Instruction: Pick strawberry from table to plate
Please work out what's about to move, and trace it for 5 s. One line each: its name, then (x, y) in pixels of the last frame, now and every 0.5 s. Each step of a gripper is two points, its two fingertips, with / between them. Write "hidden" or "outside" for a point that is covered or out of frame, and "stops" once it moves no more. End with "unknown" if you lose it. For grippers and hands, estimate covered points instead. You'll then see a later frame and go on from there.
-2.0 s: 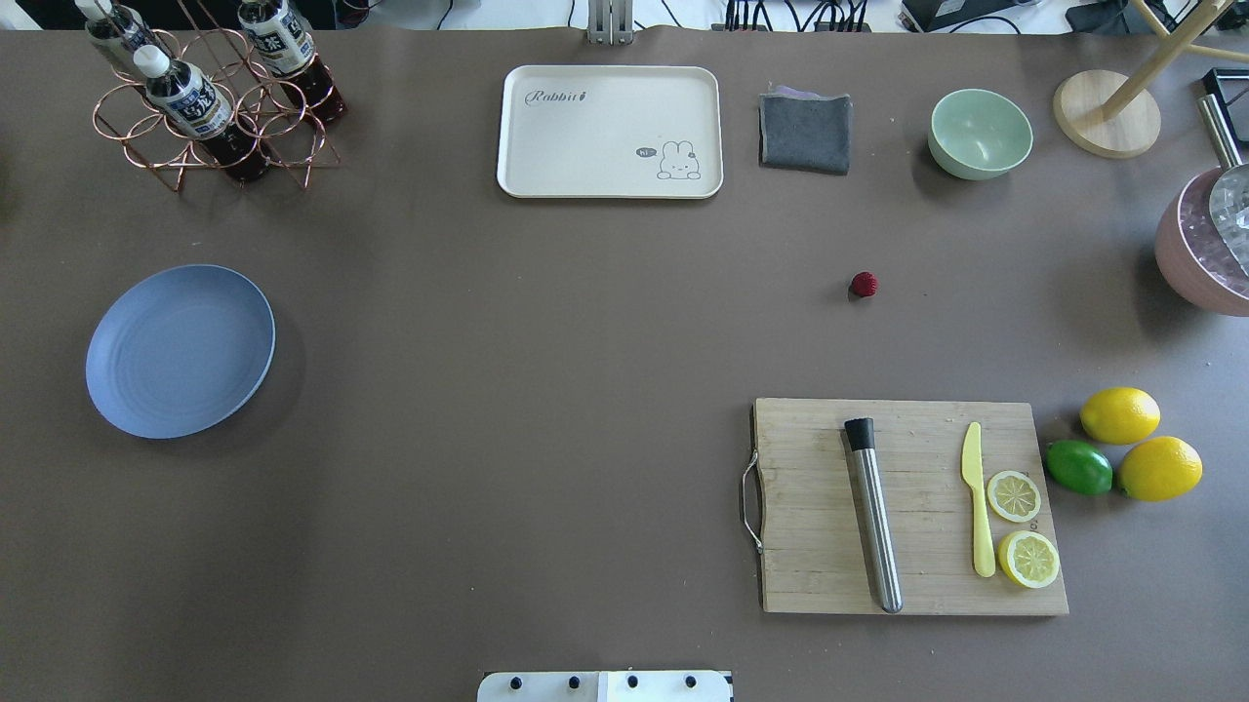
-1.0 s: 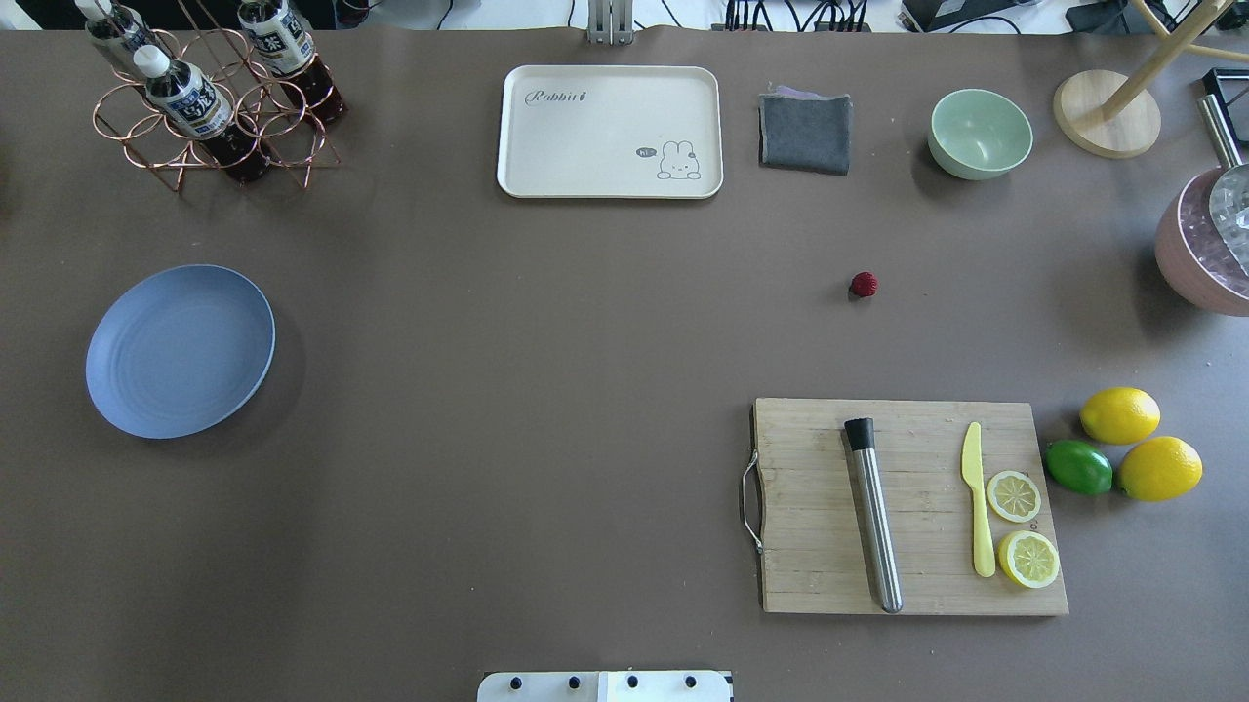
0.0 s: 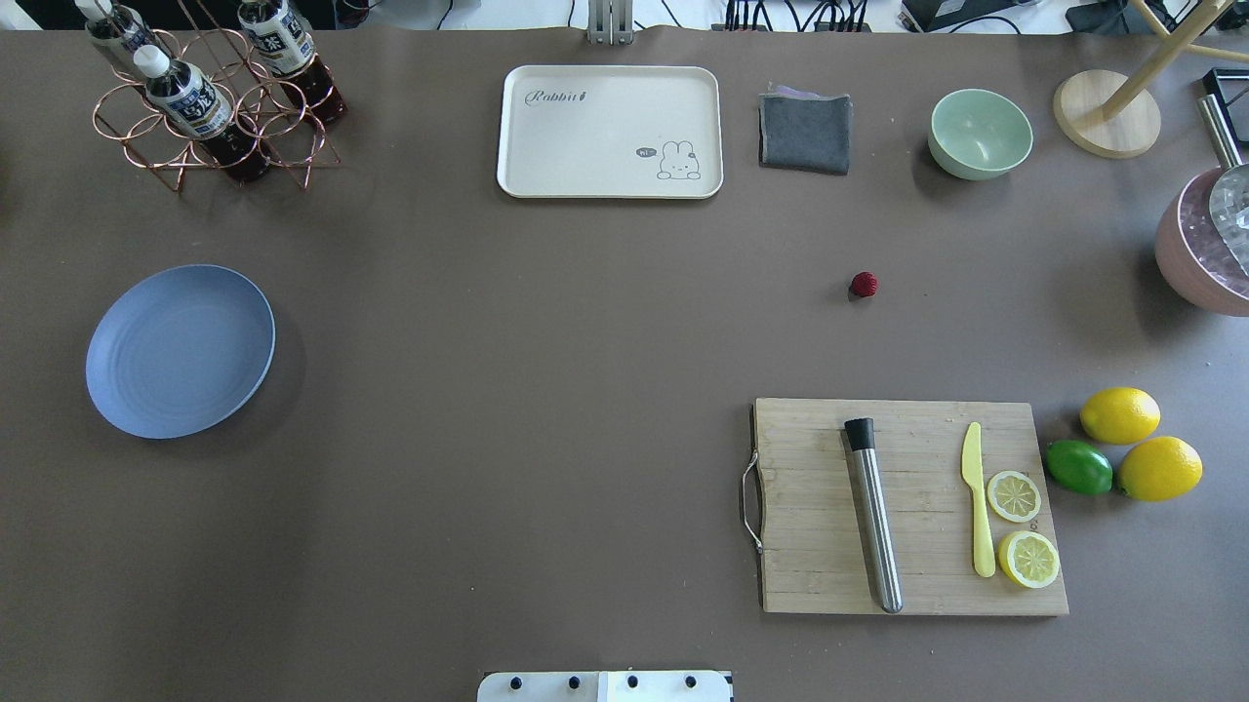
robot's left gripper: outside outside outside outside outside outside outside (2, 297)/(58, 304) (80, 328)/(134, 332) (102, 338)/(153, 344) (134, 347)/(141, 348)
robot's right gripper: outside outside outside outside outside outside outside (1227, 242)/outside (1173, 247)/(1245, 257) (1161, 247)/(1233, 258) (1160, 248)/(1233, 259)

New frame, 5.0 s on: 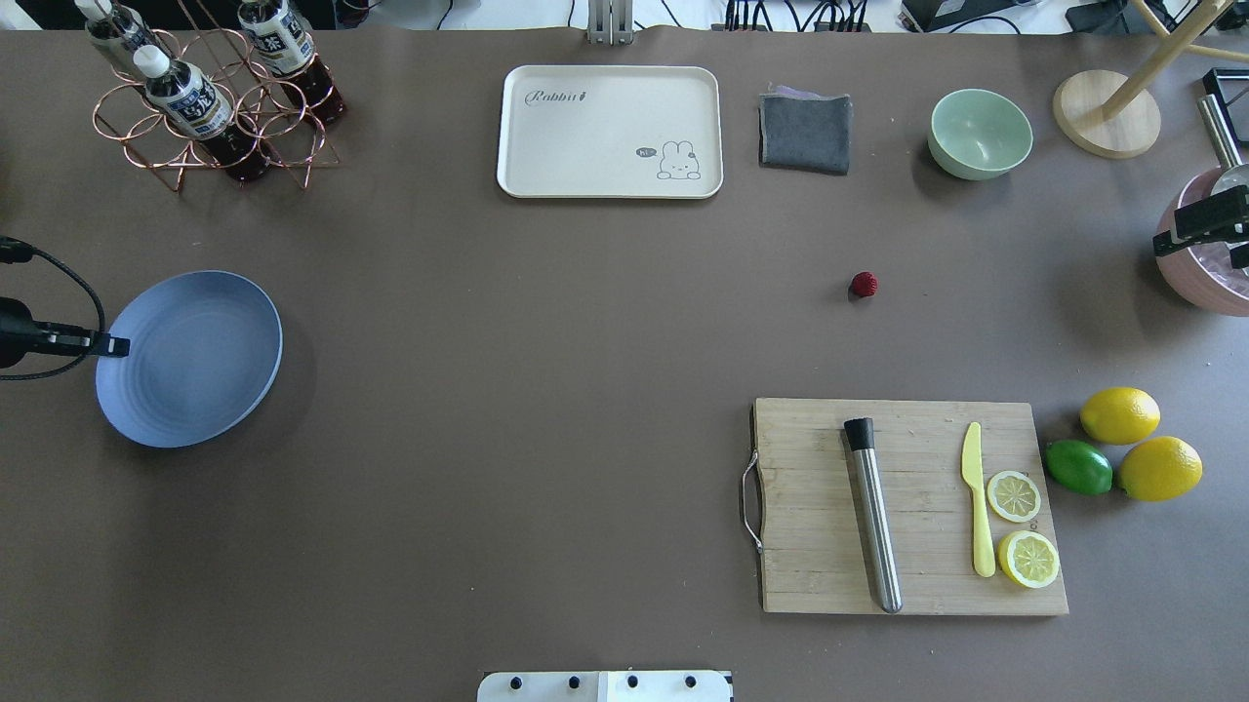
blue round plate: (189, 359) (201, 355) (257, 272) (407, 291) (535, 333) (624, 387) (630, 407) stops
robot's left gripper: (134, 349)/(141, 349) (122, 315)/(125, 315) (178, 270)/(181, 269) (346, 295)/(349, 294) (504, 355)/(508, 354) (549, 401)/(552, 400) (546, 409)/(550, 409) (534, 402)/(550, 399) (494, 400)/(558, 386) (491, 396)/(555, 382) (488, 389)/(552, 376)
robot's right gripper: (1160, 248)/(1233, 259) (1150, 246)/(1222, 256) (1094, 243)/(1166, 246) (1011, 235)/(1083, 241) (941, 225)/(1013, 235) (912, 231)/(983, 240) (897, 247)/(967, 255) (880, 263)/(950, 269) (851, 259)/(919, 263) (839, 267)/(906, 270) (838, 277)/(905, 279)

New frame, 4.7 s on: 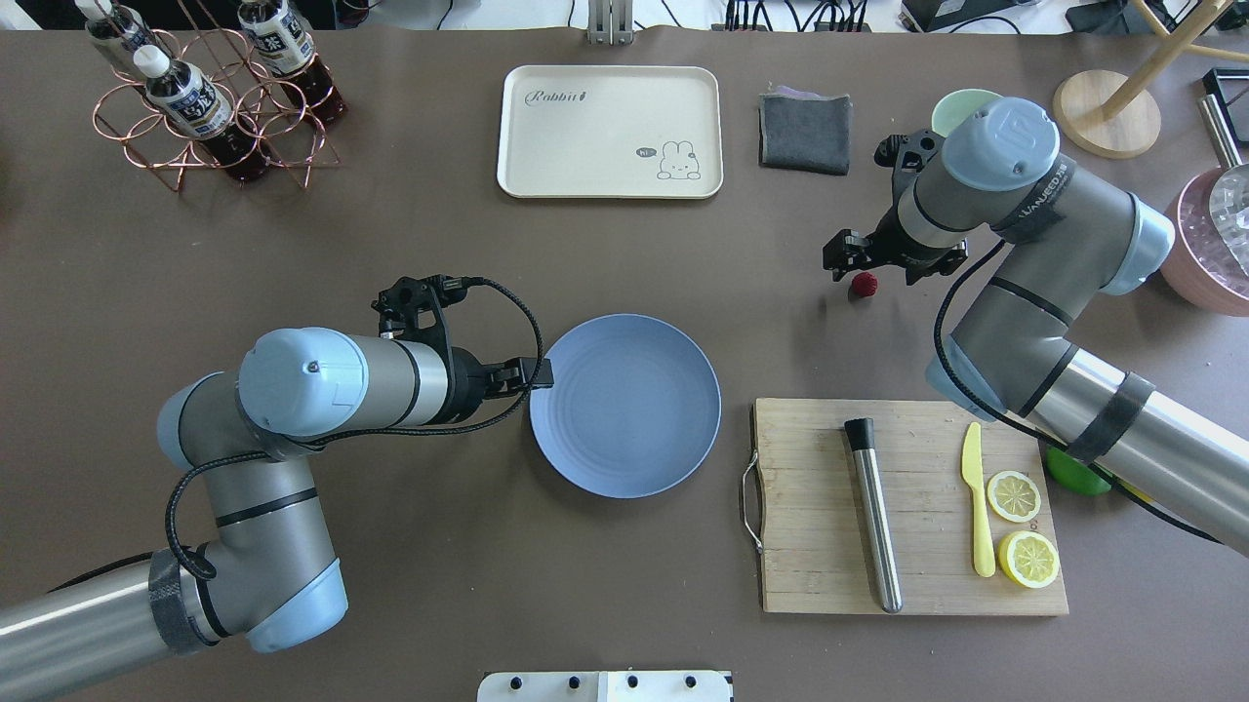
small red strawberry: (863, 285) (852, 270) (841, 255) (820, 248) (731, 298) (656, 354) hidden hidden hidden hidden (628, 406)
robot's left gripper: (489, 392)/(553, 378) (488, 389)/(552, 375) (484, 378)/(548, 364) (426, 312)/(491, 302) (303, 239)/(370, 256) (197, 200)/(266, 218) (104, 215)/(173, 232) (81, 221)/(150, 239) (71, 217)/(140, 234) outside/(39, 220) outside
robot's right gripper: (838, 274)/(905, 277) (841, 278)/(900, 281) (847, 272)/(870, 273) (809, 240)/(833, 242) (722, 284)/(746, 285) (637, 351)/(663, 351) (614, 396)/(639, 394) (620, 405)/(645, 403) (604, 403)/(658, 401) (637, 347)/(714, 349) (887, 263)/(965, 253)

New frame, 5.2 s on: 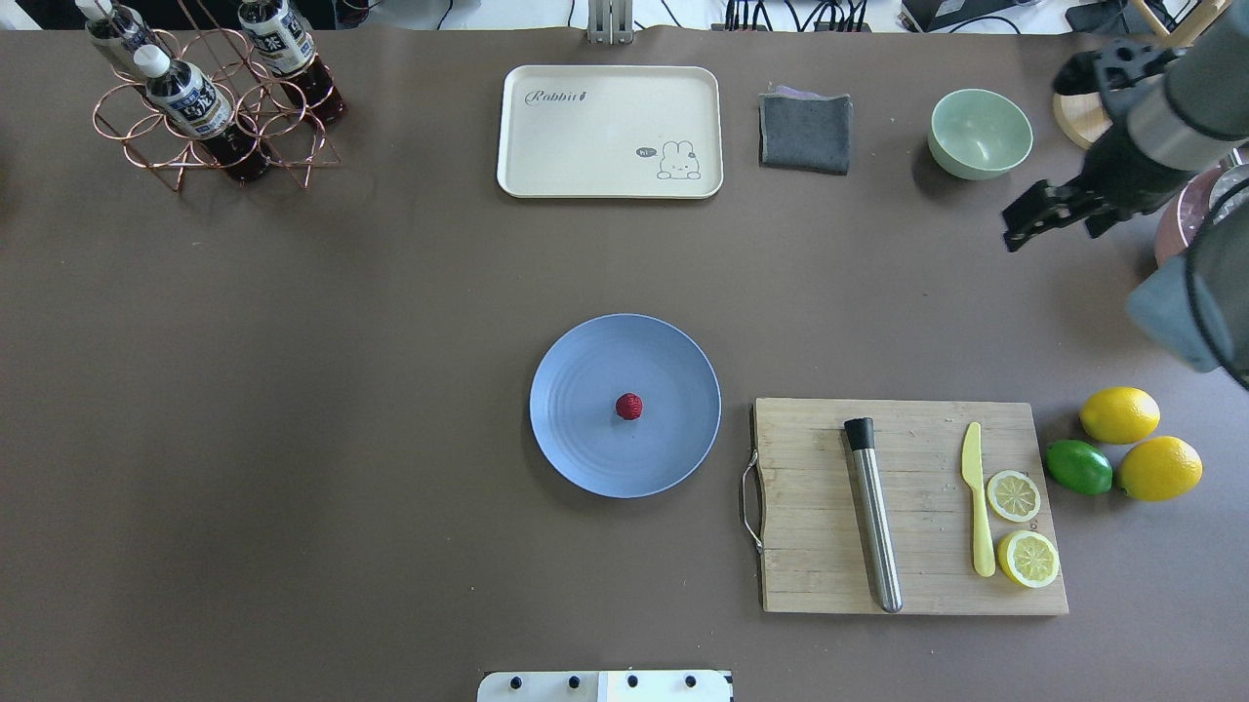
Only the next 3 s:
robot's right gripper: (1004, 246)/(1081, 232) outside outside outside stops

